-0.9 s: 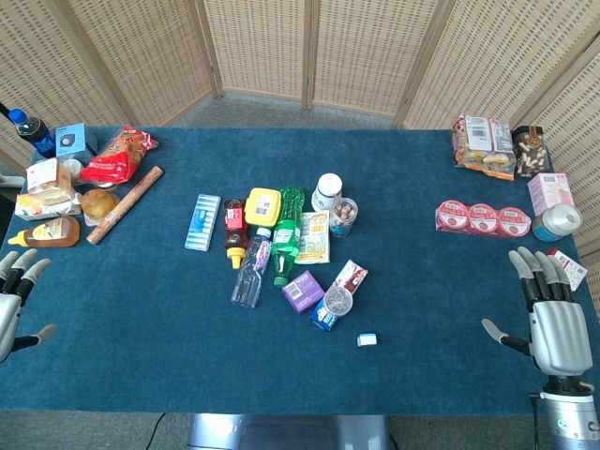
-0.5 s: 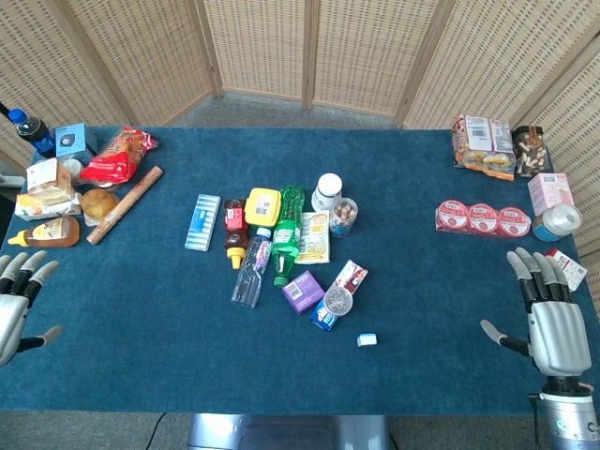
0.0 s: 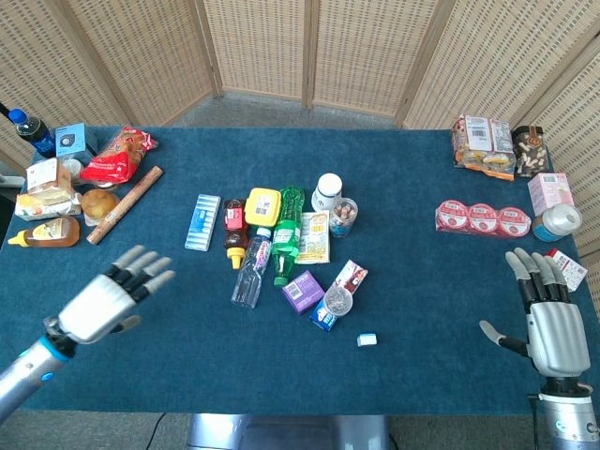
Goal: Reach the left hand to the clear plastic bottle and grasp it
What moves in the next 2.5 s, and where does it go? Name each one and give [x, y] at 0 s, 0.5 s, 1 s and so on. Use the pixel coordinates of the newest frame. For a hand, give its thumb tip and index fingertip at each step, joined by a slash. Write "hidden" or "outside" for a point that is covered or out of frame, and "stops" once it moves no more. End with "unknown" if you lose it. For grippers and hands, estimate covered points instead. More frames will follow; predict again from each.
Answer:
clear plastic bottle: [252, 269] [252, 269] [252, 269] [252, 272] [251, 271] [247, 245]
left robot hand: [139, 319]/[173, 274] [181, 310]/[225, 276] [210, 304]/[253, 274] [235, 301]/[269, 282] [237, 296]/[268, 282] [232, 274]/[262, 255]
right robot hand: [482, 323]/[508, 254] [487, 321]/[517, 251] [491, 319]/[525, 249] [494, 319]/[530, 248] [493, 319]/[528, 249] [490, 320]/[524, 250]

